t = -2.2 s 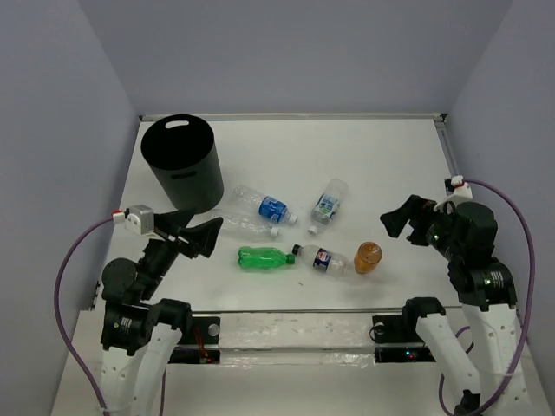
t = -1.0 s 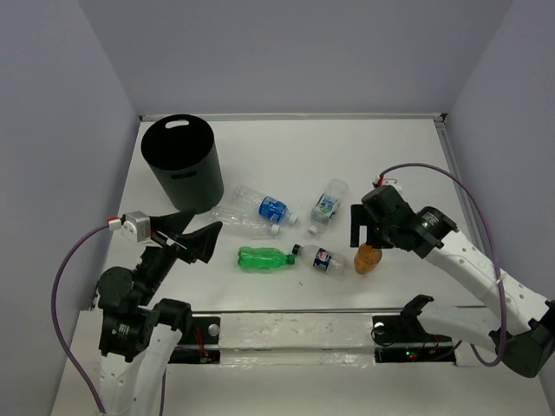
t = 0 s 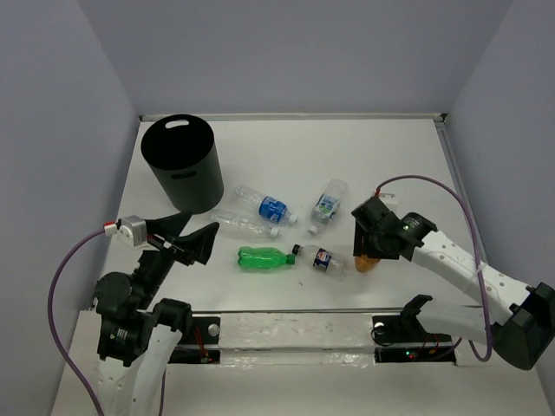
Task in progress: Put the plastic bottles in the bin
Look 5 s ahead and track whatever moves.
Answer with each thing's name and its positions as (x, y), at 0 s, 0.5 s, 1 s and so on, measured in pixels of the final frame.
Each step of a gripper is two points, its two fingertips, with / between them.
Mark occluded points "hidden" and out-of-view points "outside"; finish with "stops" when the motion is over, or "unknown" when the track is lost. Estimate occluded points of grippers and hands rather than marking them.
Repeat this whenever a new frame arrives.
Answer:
orange bottle: (367, 257) (308, 176) (221, 121) (190, 138) (189, 166) (186, 177) stops
Pepsi bottle with black cap: (321, 259) (321, 259) (321, 259) (321, 259) (321, 259) (321, 259) (321, 259) (321, 260) (324, 262) (290, 225) (218, 147)
robot's left gripper: (191, 208)/(218, 219) (137, 203)/(169, 206) (140, 206)/(170, 198) (152, 207)/(181, 198) (152, 206)/(181, 198) (159, 206)/(188, 200) (162, 204)/(191, 199) (162, 204)/(191, 198) (162, 204)/(191, 198) (159, 204)/(189, 198) (136, 198)/(167, 191)
robot's right gripper: (360, 249)/(381, 251) (317, 169)/(341, 167) (209, 115)/(229, 107) (182, 130)/(200, 122) (184, 130)/(208, 122) (297, 188)/(320, 181) (305, 248)/(325, 235) (305, 262)/(322, 249) (308, 263)/(323, 254) (291, 229)/(307, 219) (198, 128)/(213, 119)

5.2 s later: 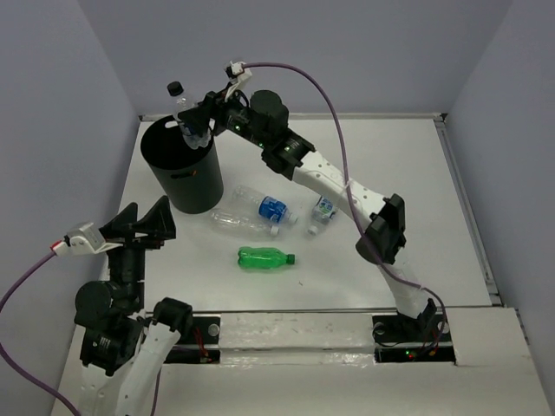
Pepsi bottle with black cap: (189, 116) (180, 165) hidden hidden hidden hidden hidden hidden hidden hidden hidden
clear bottle with blue-green label: (327, 205) (327, 205) (327, 205) (327, 205) (326, 205) (326, 202) (315, 174) (255, 149) (190, 127) (190, 140) (188, 152)
robot's left gripper: (136, 199)/(167, 192) (140, 200)/(170, 193) (145, 199)/(175, 193) (148, 198)/(179, 195) (150, 198)/(180, 195) (150, 198)/(181, 195) (150, 198)/(181, 195) (147, 198)/(178, 193) (147, 197)/(177, 192) stops
robot's right gripper: (178, 113)/(193, 105) (170, 130)/(189, 121) (263, 128)/(294, 127) (328, 181)/(357, 184) (324, 185)/(350, 189) (325, 185)/(342, 187) (317, 155)/(335, 156) (222, 82)/(240, 76) (178, 106)/(196, 98) (200, 126)/(221, 110) (254, 174)/(270, 160)

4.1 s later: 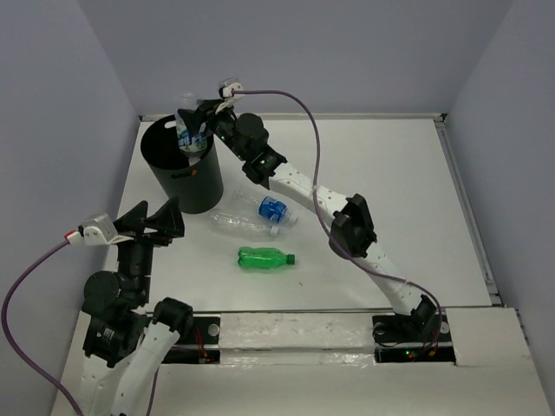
clear bottle with blue-green label: (191, 130) (189, 142) (188, 153) (187, 159) stops
clear bottle with blue label: (265, 205) (265, 205) (265, 205) (266, 204) (271, 199) (273, 178) (236, 83) (195, 124) (186, 138) (178, 152) (176, 155)
robot's right gripper: (177, 109)/(196, 99) (208, 127)/(228, 112) (254, 179)/(270, 165) (242, 189)/(256, 173) (245, 198)/(256, 186) (248, 170)/(261, 158) (221, 50)/(237, 41) (185, 94)/(200, 89) (170, 118)/(193, 107) (205, 130)/(224, 117) (247, 218)/(259, 200)

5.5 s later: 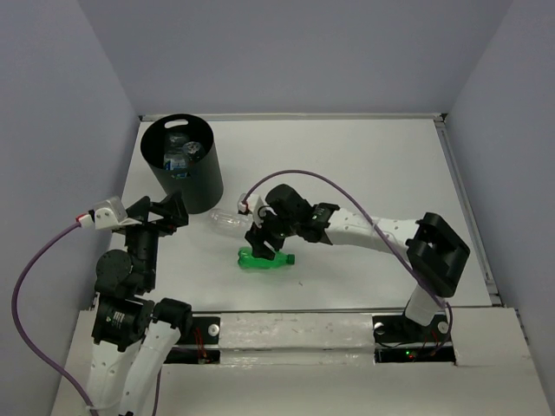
green bottle: (265, 258) (263, 263) (248, 256) (199, 179) (178, 119) (178, 141) (174, 165) stops
clear unlabelled bottle: (244, 224) (244, 224) (244, 224) (244, 224) (244, 224) (244, 224) (244, 224) (245, 224) (246, 224) (246, 225) (245, 198)
robot's left gripper: (148, 193)/(180, 185) (149, 193)/(180, 185) (147, 194)/(178, 185) (136, 198)/(167, 188) (135, 201)/(165, 189) (133, 201)/(163, 189) (131, 202)/(162, 188) (134, 201)/(164, 188) (140, 198)/(171, 186) (158, 197)/(187, 187) (199, 206)/(222, 198)
robot's right gripper: (252, 254)/(259, 237) (251, 272)/(258, 252) (245, 278)/(249, 261) (181, 166)/(194, 149) (161, 113)/(175, 102) (160, 122)/(178, 112) (170, 137)/(188, 125) (226, 198)/(240, 173) (235, 218)/(247, 196) (243, 234)/(249, 221) (243, 213)/(250, 197)

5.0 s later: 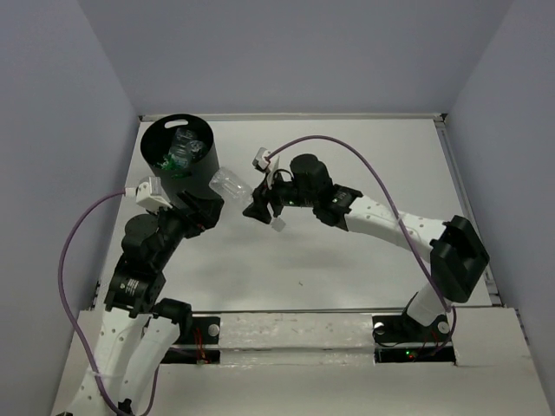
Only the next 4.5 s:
clear unlabelled bottle: (245, 198) (246, 205) (242, 202) (219, 172) (167, 135) hidden hidden hidden hidden (169, 151)
robot's left gripper: (199, 206)/(222, 198) (215, 196)/(233, 188) (219, 190)/(231, 184) (186, 149)/(203, 140) (114, 115)/(136, 95) (118, 137)/(141, 120) (145, 149)/(167, 138) (147, 146)/(177, 130) (108, 135)/(140, 112) (118, 180)/(153, 176)
robot's right gripper: (243, 213)/(250, 197) (243, 219)/(249, 204) (240, 224)/(246, 207) (267, 224)/(281, 199) (282, 225)/(300, 205) (282, 225)/(300, 205) (281, 224)/(298, 204) (279, 224)/(296, 204) (292, 214)/(312, 195) (394, 192)/(412, 179)

